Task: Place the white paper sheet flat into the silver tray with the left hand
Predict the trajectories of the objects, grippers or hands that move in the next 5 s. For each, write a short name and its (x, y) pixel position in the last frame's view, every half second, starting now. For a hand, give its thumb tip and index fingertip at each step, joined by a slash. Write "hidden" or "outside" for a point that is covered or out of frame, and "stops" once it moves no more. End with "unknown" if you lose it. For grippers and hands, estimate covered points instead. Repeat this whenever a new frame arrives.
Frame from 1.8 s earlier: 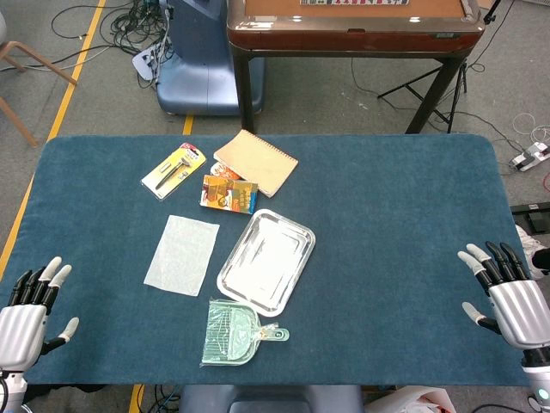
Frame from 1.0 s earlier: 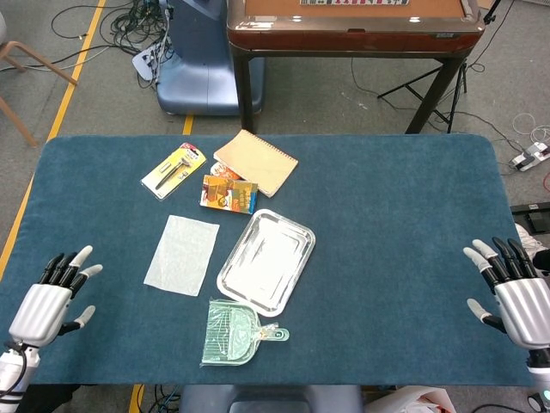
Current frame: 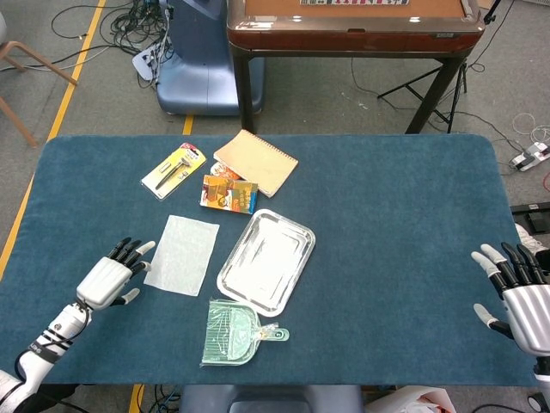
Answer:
white paper sheet: (182, 255) (182, 255) (182, 255) (183, 254) (185, 253) (184, 254) (186, 252) (205, 244) (244, 265) (269, 276) (263, 267)
left robot hand: (137, 291)/(150, 268) (141, 289)/(152, 266) (147, 288)/(156, 265) (156, 285)/(163, 266) (159, 280)/(163, 268) (159, 276)/(162, 271) (160, 269)/(162, 263) (191, 257)/(193, 250) (229, 281)/(233, 273) (253, 293)/(257, 285) (245, 284)/(249, 276)

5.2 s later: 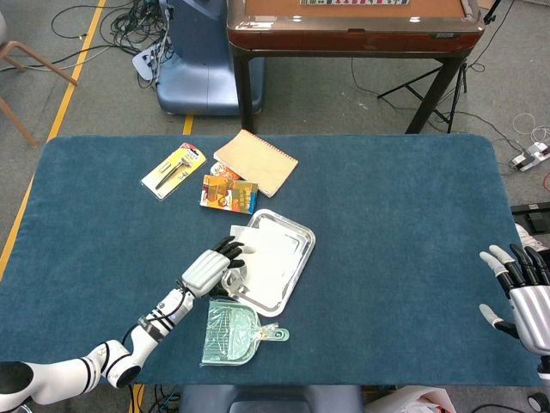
left robot hand: (241, 281)/(244, 274) (241, 282)/(251, 268) (231, 281)/(246, 250) (209, 272)/(225, 234) (213, 260)/(221, 230) (230, 256)/(234, 234) (241, 258)/(243, 238) (247, 258)/(246, 239) (250, 259)/(250, 240) (254, 264)/(254, 244) (257, 265)/(258, 246)

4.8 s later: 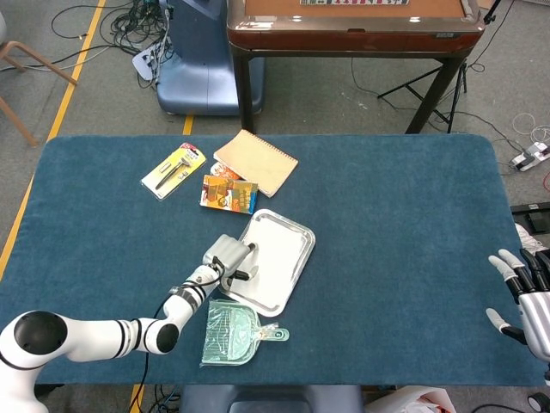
left robot hand: (257, 267)/(258, 247) (258, 263)/(259, 244) (258, 264)/(259, 243) (253, 274)/(255, 253) (243, 290)/(246, 269) (235, 296)/(239, 275) (235, 297)/(238, 276) (234, 288)/(237, 264) (198, 262)/(205, 231) (130, 262)/(126, 225) (89, 290)/(81, 250)
right robot hand: (488, 310)/(490, 257) (489, 310)/(492, 257) (490, 310)/(493, 257) (489, 310)/(492, 258) (487, 311)/(489, 258) (486, 311)/(489, 259) (487, 311)/(490, 259) (487, 310)/(489, 257) (482, 308)/(481, 256) (471, 307)/(466, 256) (462, 303)/(455, 252)

